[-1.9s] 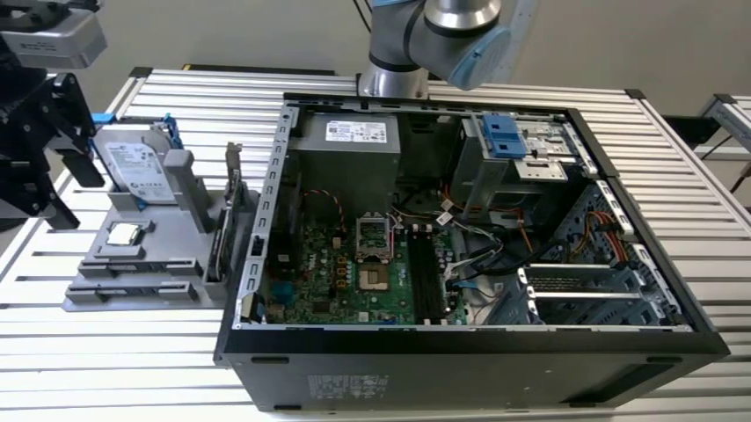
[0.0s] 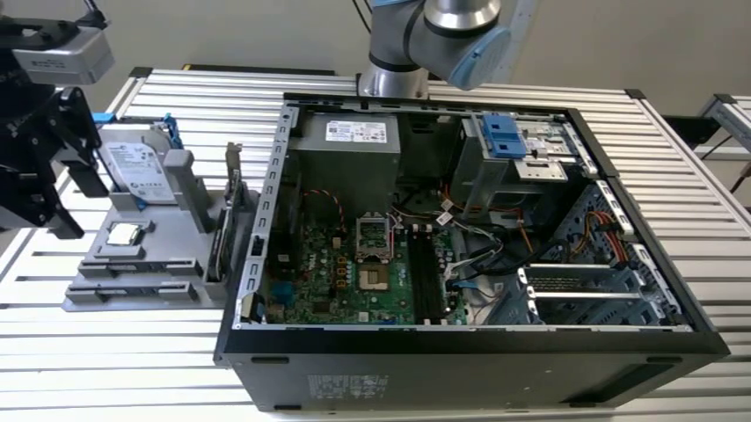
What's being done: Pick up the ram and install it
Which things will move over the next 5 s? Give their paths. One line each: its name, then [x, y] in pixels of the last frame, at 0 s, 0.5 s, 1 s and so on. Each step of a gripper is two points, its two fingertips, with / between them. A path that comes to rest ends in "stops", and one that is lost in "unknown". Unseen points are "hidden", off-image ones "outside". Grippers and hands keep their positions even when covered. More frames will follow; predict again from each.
gripper: [58, 241]/[99, 176] [59, 243]/[100, 179] [59, 243]/[100, 179] [60, 245]/[101, 180] [62, 249]/[103, 185] [64, 253]/[104, 190] [65, 257]/[106, 195] [66, 261]/[107, 199] [67, 265]/[108, 204] [68, 269]/[109, 208] [70, 271]/[111, 211]

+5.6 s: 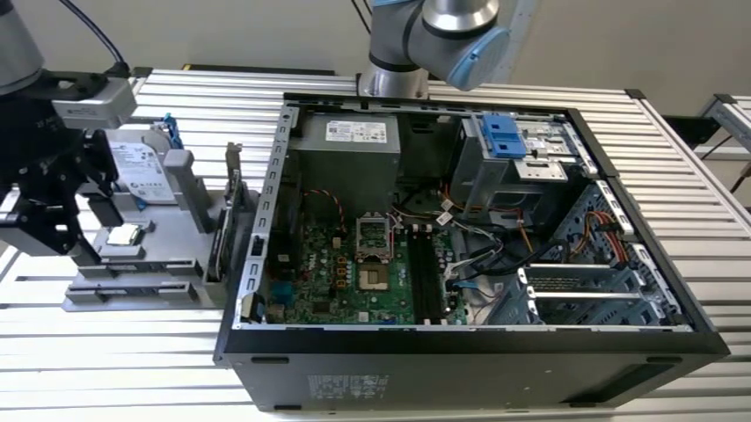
gripper: [78, 267]/[115, 205] [83, 263]/[117, 200] [87, 260]/[120, 197] [91, 257]/[121, 194] [93, 255]/[122, 191] [93, 256]/[123, 192] [96, 258]/[124, 195] [98, 261]/[126, 198] [100, 263]/[127, 200] stops

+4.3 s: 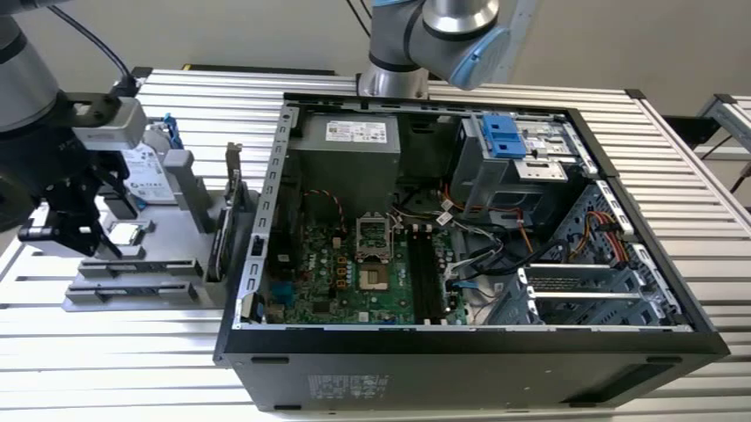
gripper: [101, 264]/[127, 201] [103, 265]/[127, 202] [104, 267]/[128, 204] [106, 269]/[129, 206] [107, 270]/[131, 208] [108, 272]/[131, 210] stops

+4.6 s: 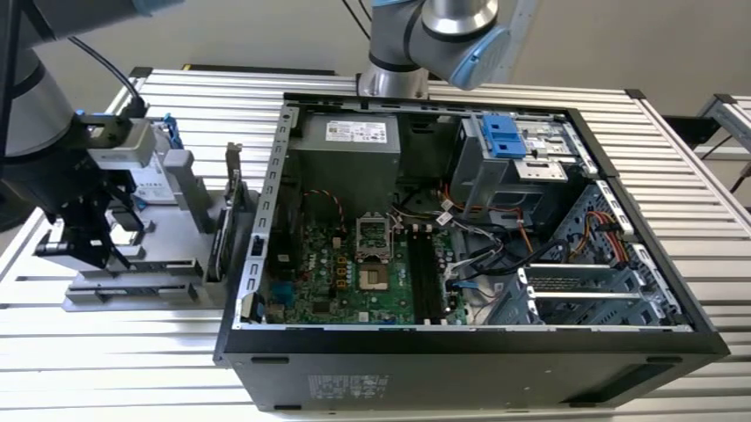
gripper: [111, 275]/[133, 213] [111, 277]/[134, 215] [111, 281]/[134, 219] [111, 285]/[134, 222] [111, 289]/[134, 226] [112, 292]/[134, 229] [113, 294]/[135, 231] stops

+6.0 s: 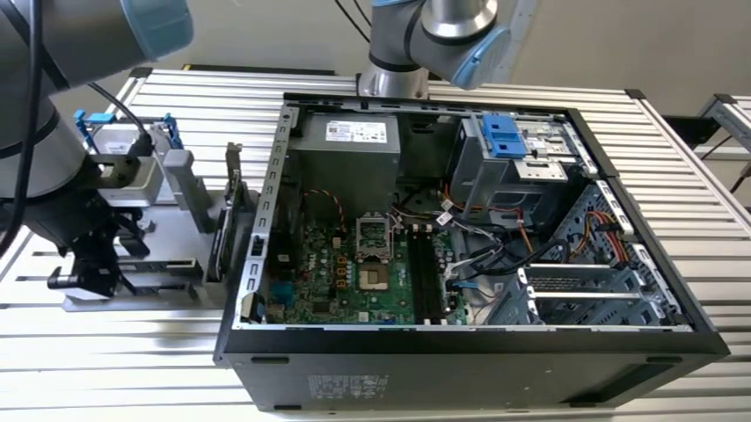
gripper: [117, 302]/[139, 239] [118, 305]/[140, 242] [119, 307]/[140, 244] [119, 309]/[141, 246] [119, 311]/[141, 249] [120, 315]/[142, 252] stops

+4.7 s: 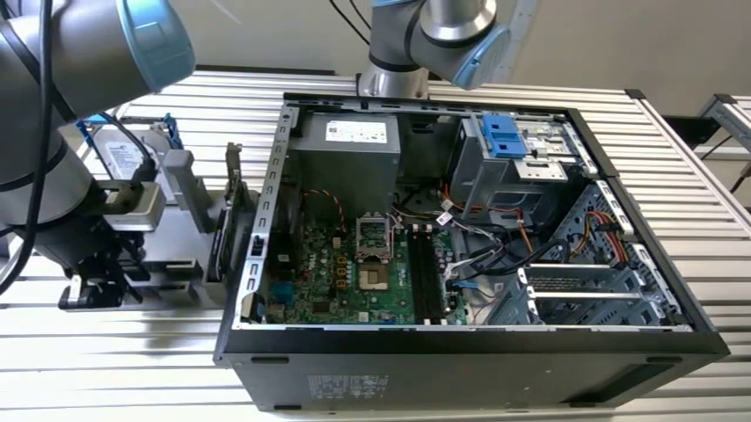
gripper: [119, 318]/[142, 255] [120, 320]/[143, 257] [120, 321]/[143, 258] [120, 320]/[143, 258] [120, 320]/[143, 257] [137, 292]/[137, 292] [137, 292]/[137, 292] [137, 291]/[137, 291] [136, 290]/[136, 290] [134, 288]/[134, 288] [132, 285]/[132, 285]

